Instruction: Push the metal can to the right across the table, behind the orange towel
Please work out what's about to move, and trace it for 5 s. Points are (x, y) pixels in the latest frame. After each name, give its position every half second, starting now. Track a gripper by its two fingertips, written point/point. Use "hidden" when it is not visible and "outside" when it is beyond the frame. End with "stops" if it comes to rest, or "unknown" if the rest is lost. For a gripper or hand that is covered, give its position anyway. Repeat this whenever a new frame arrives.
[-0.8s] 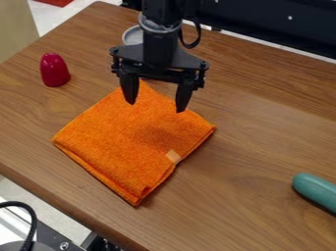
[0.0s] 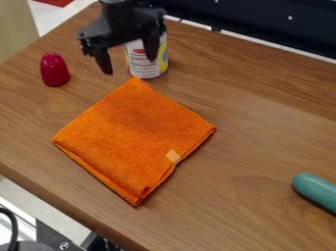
metal can with yellow and white label: (146, 51) (146, 51) (146, 51) (146, 51) (156, 54) (169, 57) (188, 60) (210, 65) (215, 67) stops
black robot gripper: (109, 73)/(152, 60) (109, 63)/(145, 47) (110, 52)/(138, 35) (111, 41)/(131, 22) (122, 46)/(141, 26) (136, 56)/(156, 34) (156, 63)/(176, 40) (178, 66)/(197, 43) (182, 57)/(203, 36) (145, 54)/(177, 38) (102, 62)/(146, 52)

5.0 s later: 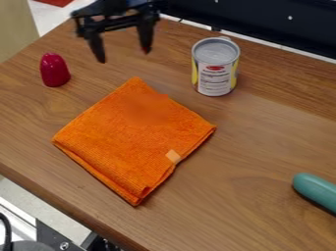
black robot gripper: (102, 62)/(146, 52) (93, 68)/(138, 62) stops

